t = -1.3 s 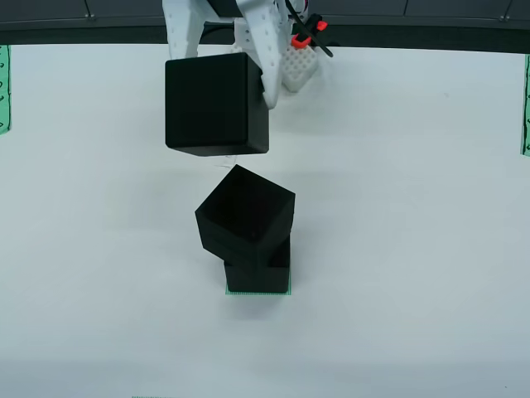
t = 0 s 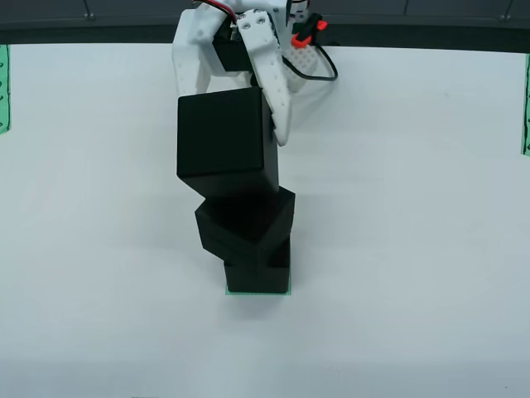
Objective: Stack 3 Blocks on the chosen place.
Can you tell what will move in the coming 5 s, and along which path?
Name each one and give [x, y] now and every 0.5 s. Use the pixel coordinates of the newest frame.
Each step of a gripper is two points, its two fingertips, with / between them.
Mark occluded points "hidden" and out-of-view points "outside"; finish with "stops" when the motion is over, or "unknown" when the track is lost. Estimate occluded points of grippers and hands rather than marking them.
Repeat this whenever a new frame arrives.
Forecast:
black cube block: [229, 143] [227, 162] [230, 164] [232, 171] [235, 177] [239, 176] [243, 176] stops
gripper: [192, 148]/[257, 151] [191, 168]/[255, 171] [193, 172]/[257, 175] [193, 169]/[263, 171] [194, 168]/[269, 171] [184, 159]/[258, 164] [215, 113]/[292, 99] [237, 41]/[267, 24] [256, 19]/[256, 19] [247, 143]/[247, 143] [253, 152]/[253, 152]

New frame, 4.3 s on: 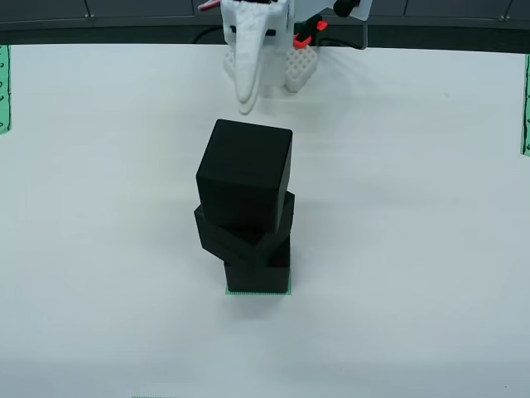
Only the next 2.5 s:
gripper: [243, 109]/[243, 109] [253, 149]/[253, 149] [255, 157]/[255, 157] stops

